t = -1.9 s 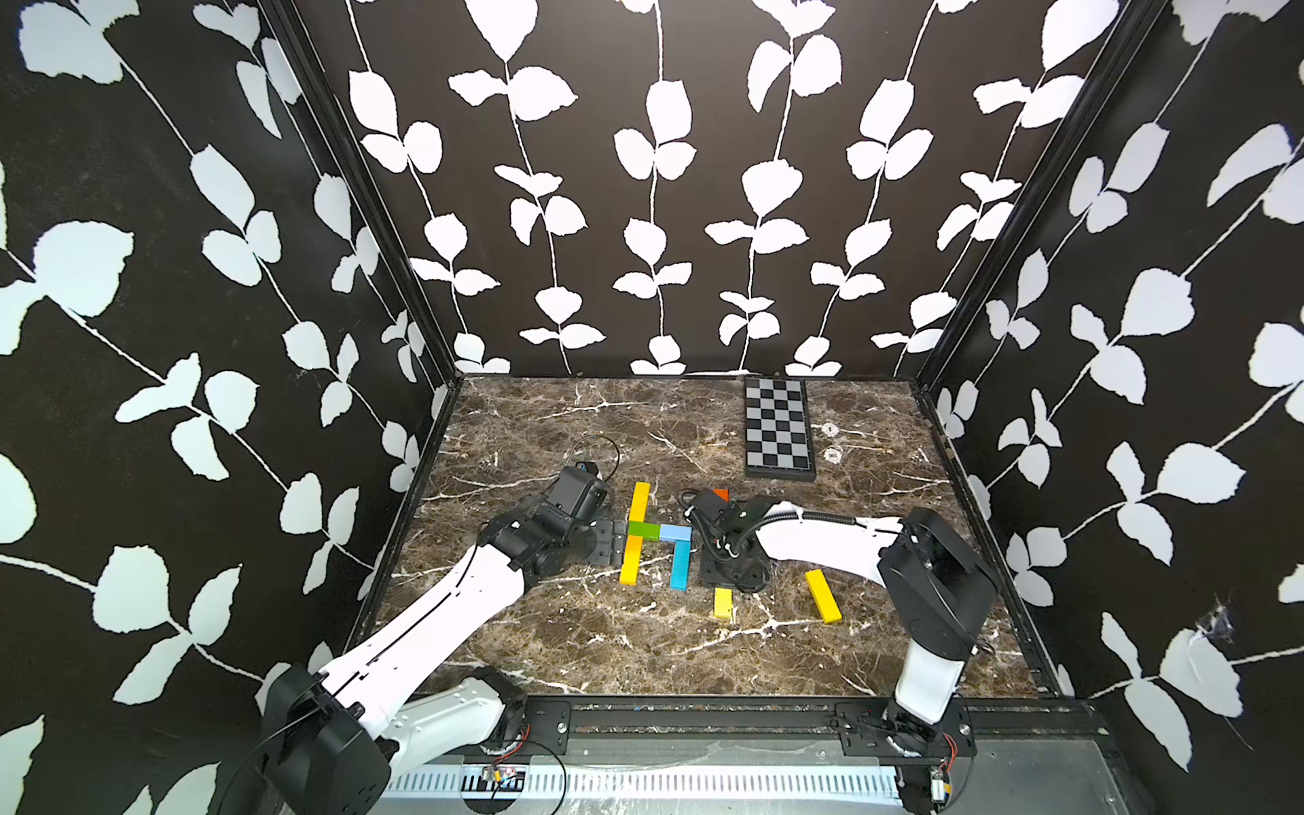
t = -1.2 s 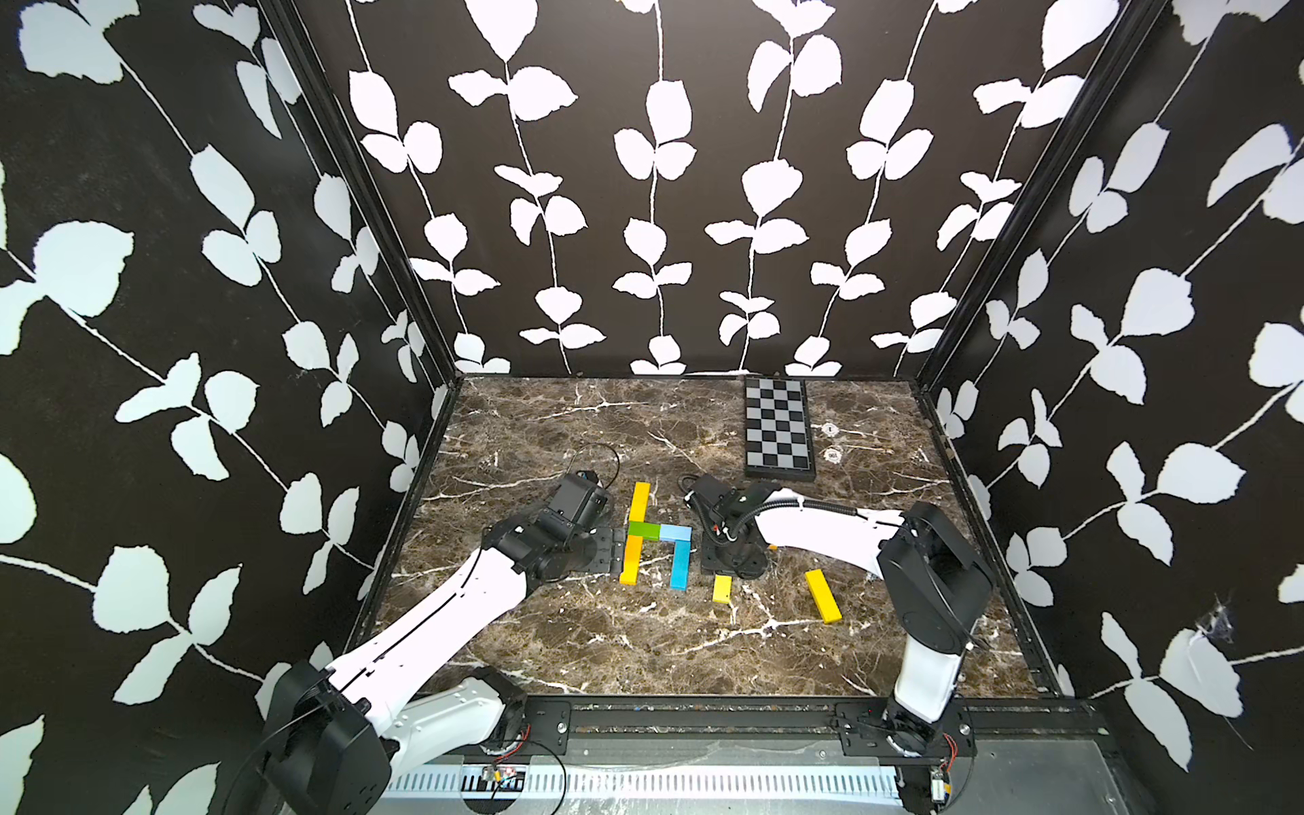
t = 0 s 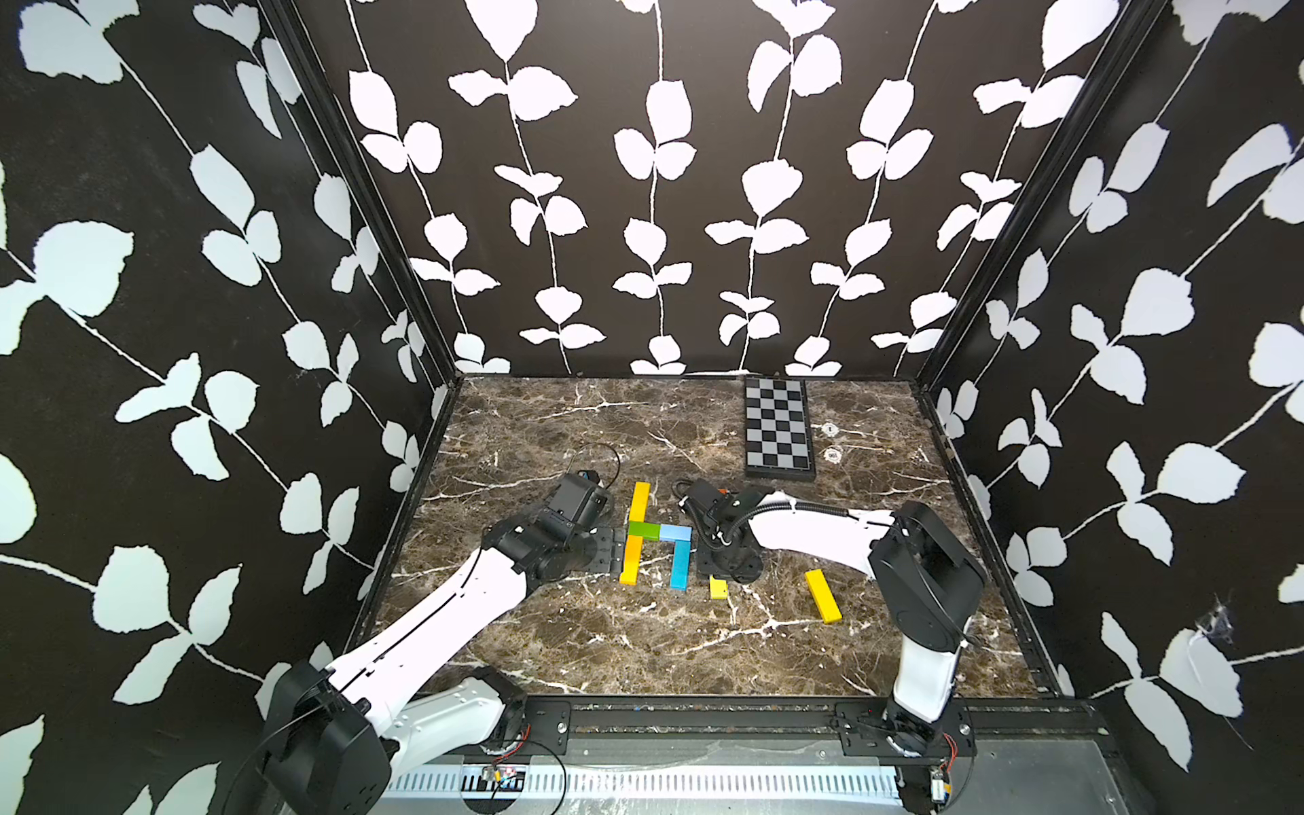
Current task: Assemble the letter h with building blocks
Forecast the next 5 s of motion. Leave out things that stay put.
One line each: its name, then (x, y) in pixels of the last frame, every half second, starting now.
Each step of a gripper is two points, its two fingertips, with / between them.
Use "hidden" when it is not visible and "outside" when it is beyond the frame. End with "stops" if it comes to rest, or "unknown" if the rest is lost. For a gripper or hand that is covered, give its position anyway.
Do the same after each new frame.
right gripper: (705, 573)/(729, 570) (709, 573)/(733, 573) (711, 570)/(736, 570) (710, 568)/(734, 568) (710, 566)/(735, 566) (711, 566)/(736, 566) (711, 566)/(736, 566) (711, 566)/(736, 566) (710, 566)/(736, 566) (708, 559)/(740, 559) (750, 565)/(786, 564)

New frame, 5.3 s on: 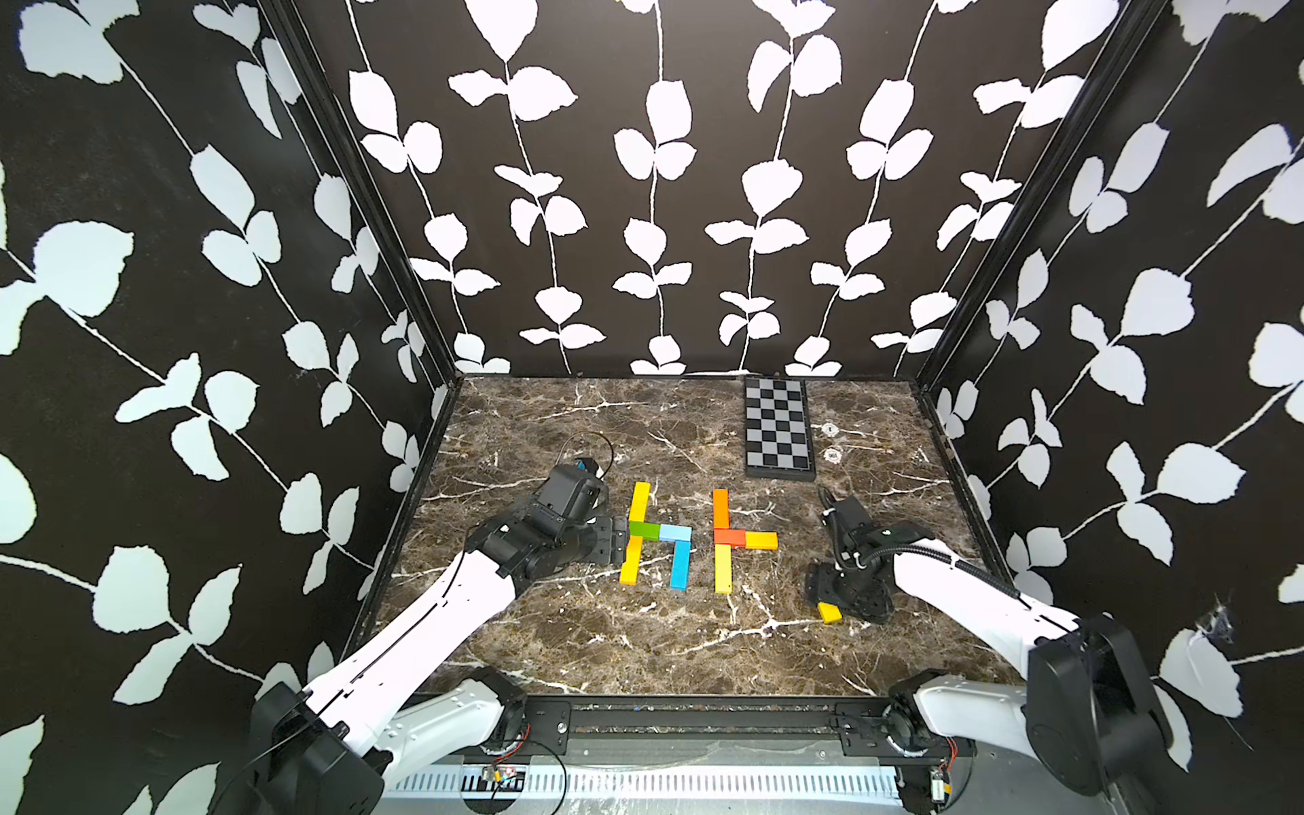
golden yellow long block: (823, 595) (801, 598) (778, 590) (767, 581) stops
right gripper: (809, 597)/(844, 595) (790, 598)/(817, 596) (767, 584)/(791, 582) (755, 570)/(779, 568) (755, 564)/(779, 564) (756, 562)/(781, 562) (758, 560)/(782, 560) (756, 559)/(782, 559) (756, 558)/(782, 558) (756, 558)/(782, 558) (751, 543)/(786, 543)

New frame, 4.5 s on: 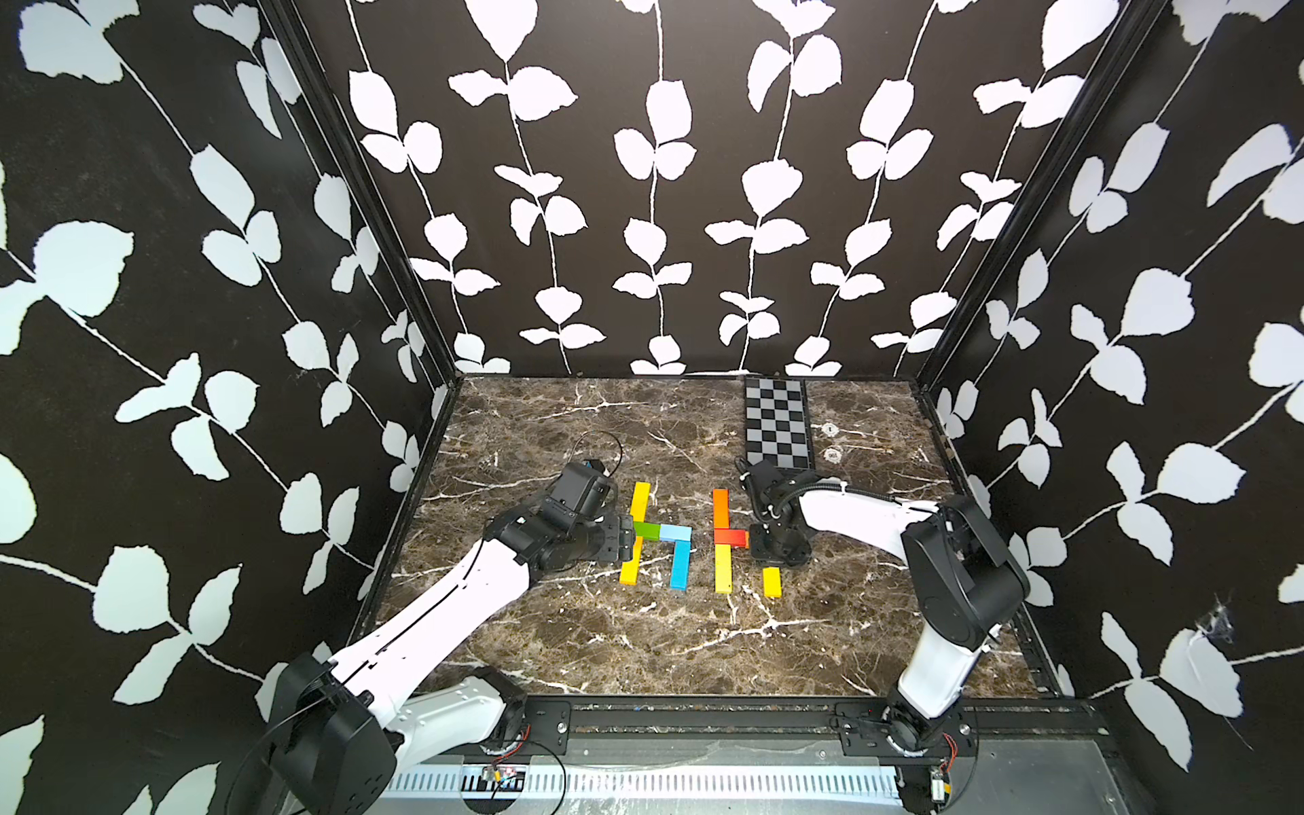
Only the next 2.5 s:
left gripper: (628, 558)/(632, 522) (628, 557)/(632, 520) (597, 473)/(524, 461) (568, 470)/(486, 468) (548, 487)/(477, 489) (556, 489)/(487, 489)
right gripper: (756, 558)/(782, 558) (751, 543)/(786, 543) (825, 515)/(878, 515) (857, 511)/(918, 514) (866, 510)/(932, 515) (852, 497)/(921, 499)

